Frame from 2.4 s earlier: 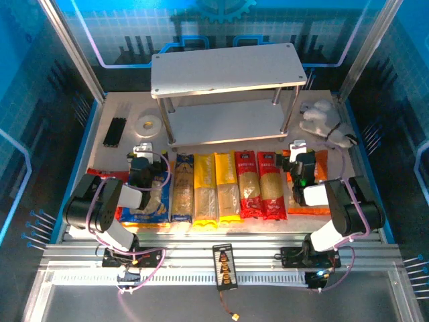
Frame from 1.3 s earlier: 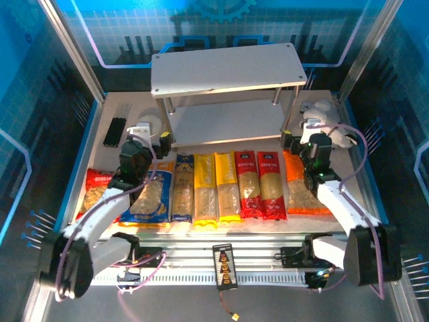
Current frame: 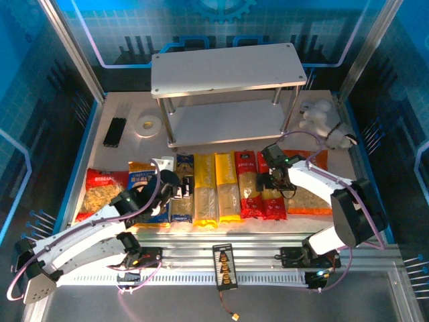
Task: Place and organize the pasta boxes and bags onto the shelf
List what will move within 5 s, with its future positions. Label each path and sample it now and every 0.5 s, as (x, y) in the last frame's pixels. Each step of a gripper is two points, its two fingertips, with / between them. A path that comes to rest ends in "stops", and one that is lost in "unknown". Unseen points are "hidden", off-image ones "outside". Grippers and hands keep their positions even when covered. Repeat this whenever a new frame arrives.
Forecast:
red spaghetti pack: (271, 185) (271, 185) (271, 185) (271, 182) (274, 158) (267, 136) (265, 126) (265, 121) stops
robot's right gripper: (262, 186)/(284, 186) (261, 187)/(284, 187) (263, 188)/(279, 188) (270, 186)/(273, 186) (272, 163)/(276, 162) (267, 139)/(270, 139) (264, 130)/(268, 130) (264, 122)/(267, 122) (258, 120)/(270, 118) (257, 122)/(273, 120) (251, 154)/(267, 152)

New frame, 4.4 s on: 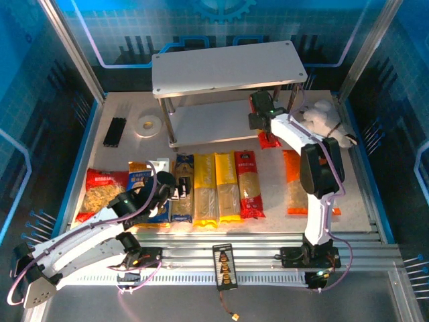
red spaghetti pack: (249, 184) (249, 184) (249, 184) (249, 184) (249, 184) (250, 183) (251, 182) (250, 173) (243, 136) (243, 125) (243, 121)
robot's left gripper: (161, 178)/(185, 178) (163, 183)/(186, 184) (167, 184)/(190, 185) (167, 184)/(190, 185) stops
robot's right gripper: (256, 121)/(271, 119) (256, 143)/(272, 141) (249, 182)/(267, 179) (243, 189)/(263, 186) (239, 190)/(260, 187) (244, 190)/(257, 188) (250, 192)/(256, 191) (248, 181)/(254, 180) (240, 141)/(246, 140) (241, 127)/(246, 126) (241, 127)/(247, 126)

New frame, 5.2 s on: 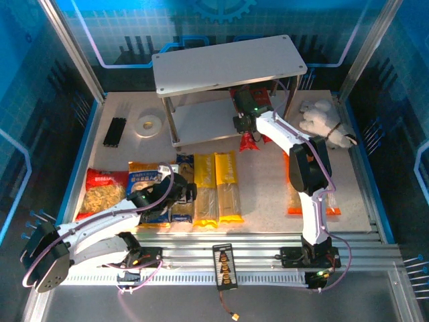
robot's left gripper: (168, 187)/(191, 187) (168, 188)/(190, 188) (167, 187)/(190, 187) (167, 188)/(189, 188) (169, 194)/(191, 194) (171, 195)/(192, 196) (176, 194)/(193, 194) (179, 194)/(192, 194) (173, 187)/(187, 186) (172, 192)/(185, 189) (164, 188)/(177, 184)
robot's right gripper: (242, 126)/(248, 124) (242, 123)/(249, 121) (237, 121)/(253, 117) (238, 125)/(257, 121) (235, 171)/(253, 165) (239, 170)/(259, 165) (241, 170)/(261, 165) (242, 170)/(262, 165) (242, 171)/(262, 166) stops

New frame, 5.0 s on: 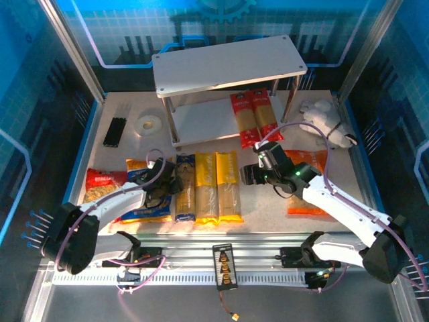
dark blue spaghetti pack: (185, 187) (185, 187) (185, 187) (185, 187) (185, 187) (185, 187) (186, 182) (187, 177) (201, 146) (199, 128) (195, 124)
robot's left gripper: (164, 188)/(177, 185) (162, 186)/(179, 182) (168, 192)/(189, 190) (175, 195)/(195, 193) (176, 196)/(194, 195) (181, 195)/(189, 195) (178, 196)/(183, 196) (181, 188)/(186, 188) (200, 159)/(205, 159) (194, 136)/(199, 135) (192, 130)/(197, 129)

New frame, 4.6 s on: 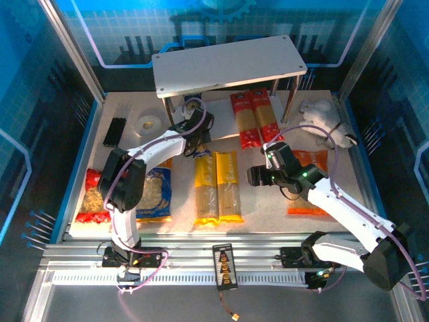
robot's left gripper: (195, 134)/(200, 133) (190, 132)/(195, 131) (188, 130)/(197, 128) (183, 129)/(200, 126) (187, 136)/(205, 135) (188, 174)/(207, 175) (191, 191)/(211, 190) (193, 197)/(213, 197) (195, 198)/(216, 197) (196, 199)/(217, 198) (196, 199)/(212, 199)

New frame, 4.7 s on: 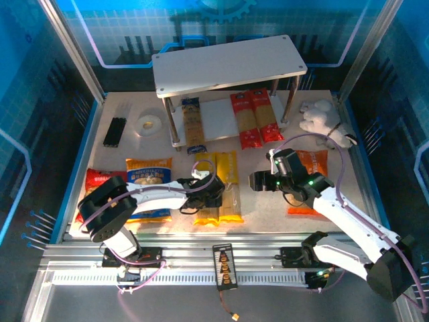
yellow spaghetti pack: (206, 188) (206, 190) (205, 191) (205, 188) (210, 172) (216, 155) (221, 119) (212, 118) stops
robot's left gripper: (196, 199)/(216, 199) (197, 199)/(209, 199) (204, 198)/(212, 198) (198, 201)/(204, 202) (198, 199)/(203, 200) (212, 167)/(217, 167) (218, 129)/(223, 128) (211, 130)/(216, 129) (209, 128)/(213, 127) (206, 128)/(213, 126) (203, 130)/(220, 124)

